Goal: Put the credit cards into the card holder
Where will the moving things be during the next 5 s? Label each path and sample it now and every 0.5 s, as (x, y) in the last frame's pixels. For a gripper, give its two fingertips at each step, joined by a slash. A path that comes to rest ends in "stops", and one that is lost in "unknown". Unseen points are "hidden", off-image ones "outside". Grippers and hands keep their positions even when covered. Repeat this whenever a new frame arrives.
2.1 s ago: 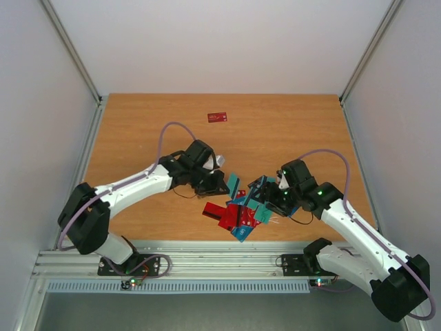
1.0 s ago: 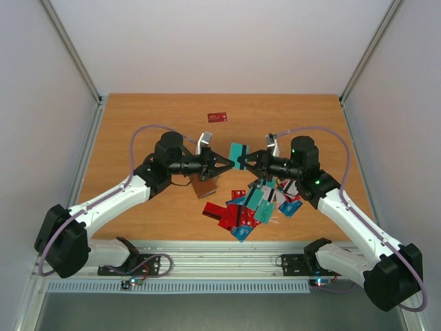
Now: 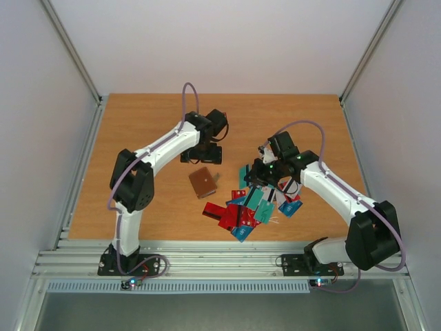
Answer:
teal credit card with black stripe: (245, 177) (246, 180) (247, 184) (246, 184) (241, 185) (234, 186) (225, 186) (216, 186) (210, 180) hidden hidden
robot's left gripper: (190, 162)/(215, 164) (190, 168)/(213, 169) (189, 174)/(208, 174) (197, 172)/(204, 172) (193, 174)/(206, 173) (173, 181)/(180, 181) (183, 192)/(189, 192) (189, 192)/(195, 191) (200, 189)/(205, 189) (200, 197)/(205, 196) (187, 179)/(203, 177)
robot's right gripper: (245, 180)/(245, 180) (245, 184)/(245, 184) (246, 187)/(246, 187) (246, 188)/(246, 188) (245, 190)/(245, 190) (229, 196)/(229, 196) (222, 196)/(222, 196) (217, 194)/(217, 194) (209, 183)/(209, 183) (209, 185)/(209, 185) (207, 189)/(207, 189)

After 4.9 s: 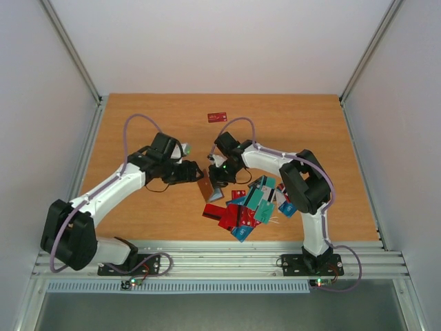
teal credit card with black stripe: hidden (209, 183) (205, 185) (196, 185) (193, 187) (190, 190) (194, 186) (199, 182) (204, 178) (211, 189) (205, 196)
brown card holder with clear sleeves: (210, 186) (207, 189) (202, 191) (194, 193) (189, 196) (186, 198) (188, 199) (190, 199) (192, 200) (195, 199) (199, 196)
robot's left gripper: (189, 178)/(204, 176) (185, 182)/(203, 178) (183, 185)/(200, 179) (182, 184)/(196, 176) (179, 191)/(190, 184) (178, 193)/(192, 184) (178, 192)/(187, 186) (178, 191)/(178, 191) (180, 193)/(180, 193) (184, 191)/(184, 191) (188, 188)/(188, 188)
robot's right gripper: (207, 189)/(207, 189) (206, 189)/(206, 189) (203, 190)/(203, 190) (197, 187)/(197, 187) (193, 191)/(193, 191) (189, 192)/(189, 192) (185, 193)/(185, 193) (186, 193)/(186, 193) (205, 181)/(205, 181) (211, 193)/(211, 193) (204, 199)/(204, 199)

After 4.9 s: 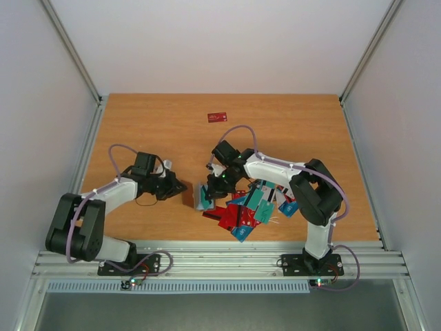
teal credit card with black stripe: (205, 196) (199, 194) (198, 195) (197, 195) (197, 196) (197, 198) (198, 197) (201, 188) (204, 179) (205, 174) (208, 173)
brown card holder with clear sleeves: (199, 196) (201, 194) (198, 194) (196, 194) (195, 195) (193, 197) (194, 197) (199, 193) (204, 189) (208, 186) (209, 185)
robot's left gripper: (187, 188)/(187, 188) (190, 188)/(190, 188) (179, 176)/(189, 172) (199, 179)/(205, 176) (199, 182)/(205, 179) (184, 192)/(193, 187) (178, 202)/(187, 199) (195, 195)/(201, 190) (201, 188)/(206, 183) (204, 183)/(206, 180) (206, 179)/(206, 179)
robot's right gripper: (206, 200)/(206, 200) (201, 198)/(201, 198) (200, 199)/(200, 199) (198, 197)/(198, 197) (199, 199)/(199, 199) (200, 203)/(200, 203) (203, 202)/(203, 202) (211, 189)/(211, 189) (208, 182)/(208, 182) (206, 176)/(206, 176) (209, 176)/(209, 176)

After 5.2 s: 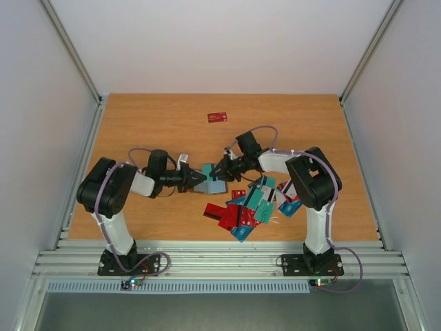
teal credit card with black stripe: (209, 173) (207, 171) (203, 179) (201, 186) (202, 187) (203, 184) (204, 182) (205, 179) (207, 178) (210, 179) (211, 180)
robot's left gripper: (207, 178)/(207, 178) (205, 178)/(205, 178) (201, 187)/(201, 187) (198, 191)/(198, 191) (199, 192)/(199, 192) (200, 189)/(200, 189) (202, 186)/(202, 186) (203, 184)/(203, 184) (205, 183)/(205, 183) (208, 184)/(208, 184) (209, 186)/(212, 185)
robot's right gripper: (210, 177)/(212, 178) (215, 185)/(219, 186) (216, 186)/(220, 187) (216, 186)/(220, 187) (216, 186)/(219, 187) (218, 186)/(222, 186) (228, 183)/(230, 183) (227, 185)/(228, 185) stops

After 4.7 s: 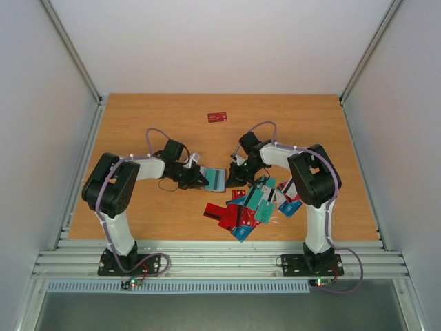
robot's left gripper: (209, 184)/(209, 184) (207, 186)/(213, 184) (202, 183)/(211, 181) (204, 182)/(213, 180) (208, 182)/(217, 182) (206, 182)/(218, 181) (210, 179)/(212, 179) (209, 181)/(209, 181) stops
robot's right gripper: (225, 187)/(226, 187) (224, 187)/(225, 187) (224, 187)/(224, 187) (223, 186)/(224, 186) (224, 186)/(224, 186) (226, 186)/(226, 186) (221, 181)/(222, 181) (219, 180)/(220, 180) (218, 178)/(219, 178) stops

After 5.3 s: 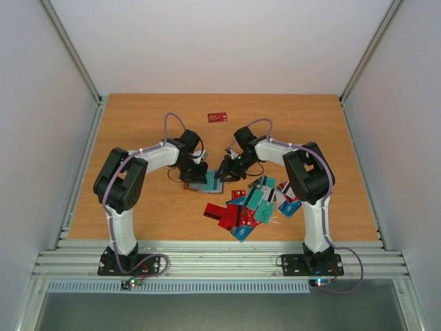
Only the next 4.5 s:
robot's left gripper: (207, 183)/(207, 183) (207, 183)/(207, 183) (208, 183)/(208, 183) (204, 178)/(204, 178) (198, 187)/(198, 187) (199, 189)/(199, 189) (197, 189)/(197, 189) (188, 182)/(188, 182) (195, 182)/(195, 182) (221, 195)/(221, 195)
robot's right gripper: (215, 179)/(219, 180) (214, 179)/(217, 180) (214, 179)/(214, 179) (218, 178)/(218, 178) (220, 180)/(222, 180) (205, 181)/(212, 180) (201, 182)/(209, 181) (206, 185)/(214, 184) (219, 189)/(228, 187) (254, 206)/(265, 206)

